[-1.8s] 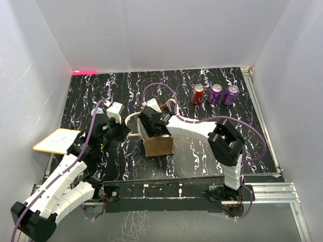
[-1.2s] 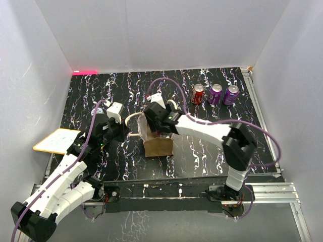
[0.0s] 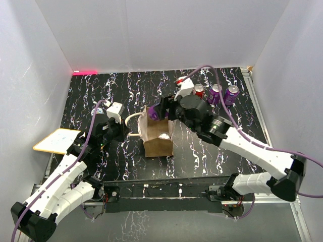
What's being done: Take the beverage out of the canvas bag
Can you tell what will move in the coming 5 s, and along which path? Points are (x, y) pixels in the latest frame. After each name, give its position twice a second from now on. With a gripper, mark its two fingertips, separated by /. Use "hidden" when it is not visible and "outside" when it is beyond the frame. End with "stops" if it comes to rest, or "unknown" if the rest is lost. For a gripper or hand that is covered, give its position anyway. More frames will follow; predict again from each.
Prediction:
purple soda can: (157, 112) (189, 99) hidden (198, 114) (198, 111) (198, 110) (198, 110) (198, 110) hidden (198, 110) (198, 110)
robot's right gripper: (156, 106)/(168, 103) (192, 101)/(207, 100) (201, 120)/(213, 120) (194, 109)/(206, 108) (193, 105)/(204, 105) (191, 104)/(208, 104) (195, 129)/(212, 130) (180, 105)/(194, 104) (139, 115)/(152, 109) (148, 132)/(162, 124) (153, 138)/(169, 129)

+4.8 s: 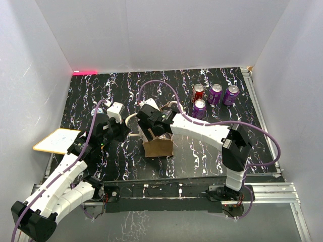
brown canvas bag: (157, 132) (158, 135) (158, 137) (158, 138) (158, 139) stops
red cola can: (164, 141) hidden hidden hidden (165, 148) (163, 146) (159, 141) (159, 142) (160, 145) (160, 146) (159, 142)
robot's right gripper: (152, 136)/(168, 127) (157, 143)/(172, 135) (158, 146)/(171, 139) (158, 148)/(173, 139) (159, 149)/(170, 143) (158, 145)/(167, 139) (159, 124)/(159, 124) (156, 129)/(160, 127) (148, 152)/(162, 143) (152, 146)/(165, 136) (151, 140)/(161, 133)

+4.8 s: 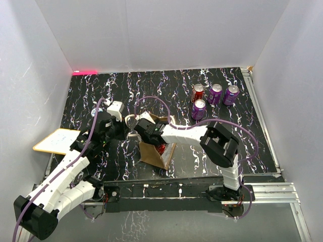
red cola can: (159, 146) (159, 134) (158, 124) (154, 118) (152, 115) (156, 114) (159, 116) (156, 122) (155, 123) (155, 123) (156, 116)
robot's left gripper: (129, 129)/(130, 129) (129, 128)/(129, 129) (125, 117)/(137, 120) (140, 117)/(151, 120) (147, 119)/(157, 120) (150, 122)/(159, 124) (141, 119)/(152, 120) (148, 120)/(158, 116) (146, 123)/(157, 119) (148, 122)/(156, 120) (152, 116)/(157, 113)
robot's right gripper: (152, 142)/(162, 136) (150, 126)/(161, 122) (151, 115)/(161, 115) (147, 108)/(154, 112) (145, 107)/(152, 110) (146, 110)/(154, 106) (152, 119)/(155, 107) (147, 128)/(148, 114) (141, 127)/(142, 113) (139, 126)/(143, 107) (148, 124)/(156, 105)

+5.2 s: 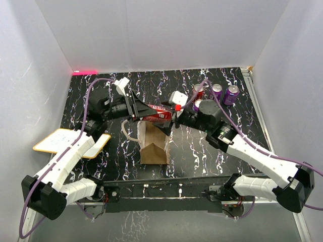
red cola can: (156, 114) (157, 112) (157, 112) (157, 111) (157, 112) (175, 112) (198, 115) (223, 125) (219, 117) (218, 113) (218, 113)
robot's left gripper: (153, 115)/(156, 112) (156, 112)/(155, 108) (156, 113)/(154, 108) (157, 113)/(154, 107) (156, 115)/(153, 108) (149, 115)/(154, 110) (140, 109)/(149, 108) (135, 112)/(146, 111) (133, 113)/(144, 112) stops
robot's right gripper: (152, 122)/(160, 102) (157, 121)/(161, 100) (154, 121)/(155, 103) (154, 119)/(154, 103) (154, 119)/(154, 104) (168, 115)/(173, 102) (197, 120)/(210, 119) (221, 118)/(233, 120) (214, 108)/(225, 107) (212, 109)/(223, 108) (215, 102)/(232, 102)

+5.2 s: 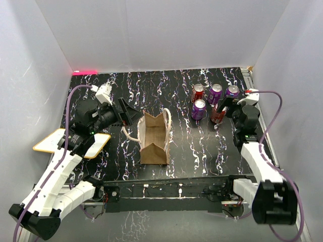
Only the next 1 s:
robot's left gripper: (130, 114)/(143, 113) (115, 96)/(131, 96) (82, 92)/(103, 94)
robot's right gripper: (219, 100)/(236, 103) (221, 86)/(240, 83) (243, 91)/(268, 87)

